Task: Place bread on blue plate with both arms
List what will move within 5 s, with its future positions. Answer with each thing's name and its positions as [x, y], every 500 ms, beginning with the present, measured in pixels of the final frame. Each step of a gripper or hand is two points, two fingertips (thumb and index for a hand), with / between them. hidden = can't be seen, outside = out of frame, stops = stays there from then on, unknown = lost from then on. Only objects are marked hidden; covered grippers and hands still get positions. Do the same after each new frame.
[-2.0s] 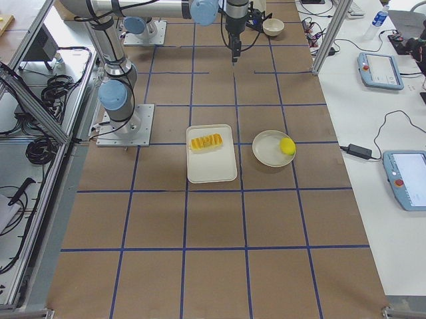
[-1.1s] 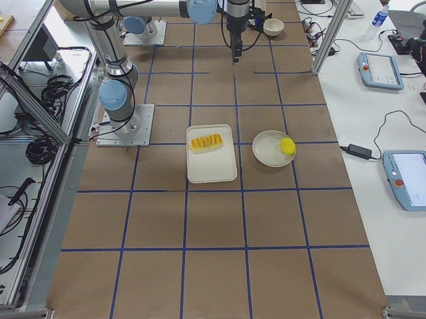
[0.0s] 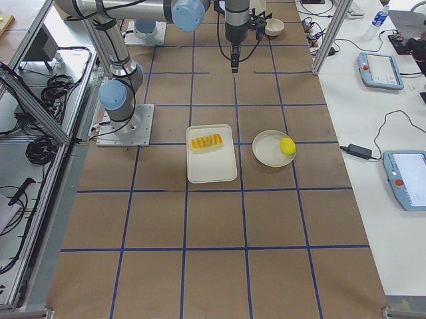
blue plate: hidden hidden hidden [228, 5] [228, 5] [228, 5] [228, 3] [227, 1] hidden hidden [210, 1]
right gripper (near arm): [235, 73]/[234, 68] [232, 91]/[231, 86] [229, 109]/[227, 104] [226, 126]/[224, 121] [223, 135]/[220, 129] [219, 143]/[217, 137] [216, 146]/[214, 140] [213, 148]/[211, 141] [211, 148]/[210, 142] stops

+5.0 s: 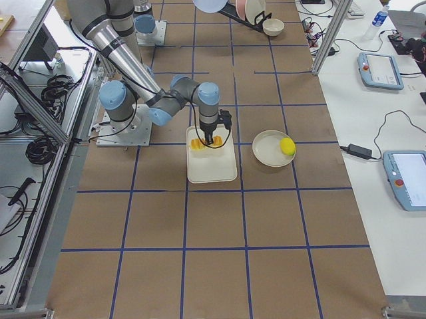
yellow ridged bread: [206, 142] [213, 120] [220, 97] [227, 76] [234, 64] [238, 58] [238, 58] [238, 58] [237, 58] [237, 58] [235, 62]
blue plate: [210, 1] [212, 17] [213, 33] [216, 49] [219, 58] [222, 67] [224, 74] [227, 72] stops
right gripper (near arm): [210, 145]/[209, 140] [216, 122]/[216, 117] [223, 99]/[222, 94] [229, 77]/[229, 73] [236, 65]/[236, 61] [240, 58]/[240, 54] [240, 58]/[240, 54] [240, 58]/[240, 54] [240, 58]/[239, 54] [239, 58]/[239, 55] [238, 63]/[237, 59]
left gripper (far arm): outside outside outside [220, 36]/[220, 33] [225, 47]/[225, 43] [228, 56]/[228, 53] [230, 63]/[230, 60] [232, 62]/[233, 60] [234, 60]/[235, 58] [234, 58]/[235, 55] outside
human hand: outside outside outside [388, 10]/[386, 13] [384, 9]/[380, 10] [382, 9]/[376, 7] [382, 9]/[377, 7] [381, 8]/[375, 6] [381, 8]/[375, 6] stops

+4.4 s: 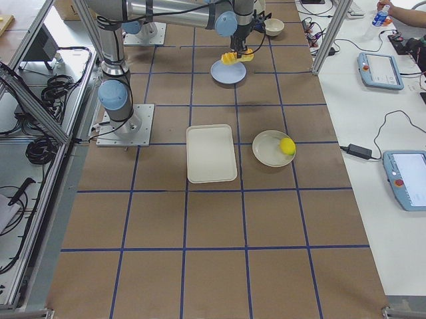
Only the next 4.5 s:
yellow ridged bread: [237, 57] [235, 61] [233, 65] [231, 68] [231, 72] stops
right gripper (near arm): [240, 58]/[239, 54] [238, 62]/[237, 58] [236, 67]/[235, 63] [233, 69]/[233, 66] [236, 71]/[235, 66] [244, 68]/[243, 63] [260, 60]/[259, 56] [262, 54]/[260, 50] [244, 51]/[243, 47] [228, 48]/[228, 44]
human hand: [382, 8]/[377, 8] [383, 8]/[378, 8] [383, 9]/[379, 8] [384, 9]/[379, 8] [384, 9]/[380, 8] [385, 9]/[381, 8] outside outside outside [396, 1]/[394, 4]

